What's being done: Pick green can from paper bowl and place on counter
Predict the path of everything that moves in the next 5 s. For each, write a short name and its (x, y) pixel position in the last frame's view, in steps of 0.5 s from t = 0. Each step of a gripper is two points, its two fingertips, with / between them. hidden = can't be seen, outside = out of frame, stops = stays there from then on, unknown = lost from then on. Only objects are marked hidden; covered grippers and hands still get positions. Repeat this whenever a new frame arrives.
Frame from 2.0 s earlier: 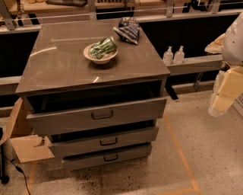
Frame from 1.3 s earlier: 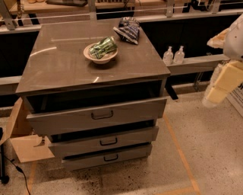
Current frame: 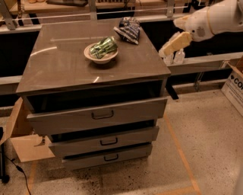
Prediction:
green can: (103, 48) (103, 48) (103, 48) (103, 48) (103, 48) (103, 48) (103, 48) (99, 49) (97, 50) (97, 47) (99, 38)
white paper bowl: (101, 53) (101, 53) (101, 53) (101, 53) (101, 53) (101, 53) (101, 53) (97, 54) (95, 55) stops
robot gripper: (161, 54)/(175, 22) (150, 49)/(163, 18) (142, 49)/(154, 20) (131, 53)/(140, 28) (121, 54)/(130, 32) (113, 54)/(122, 34) (105, 54)/(114, 36) (100, 53)/(108, 38) (99, 52)/(102, 42) (99, 48)/(101, 40) (102, 40)/(104, 32)

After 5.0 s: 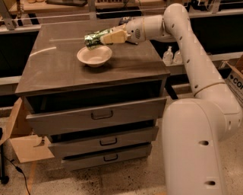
green can: (99, 38) (114, 28) (131, 21) (144, 25) (147, 36) (146, 46) (142, 53) (138, 55) (135, 55) (134, 56) (133, 60)
robot gripper: (102, 40)/(104, 32) (116, 30)/(119, 23) (131, 23)/(135, 16) (143, 28)/(146, 20) (146, 39)/(149, 31) (146, 49)/(148, 42) (142, 55)/(144, 48) (137, 58)/(140, 51) (134, 59)/(137, 51) (134, 59)/(142, 49) (133, 61)/(157, 45)

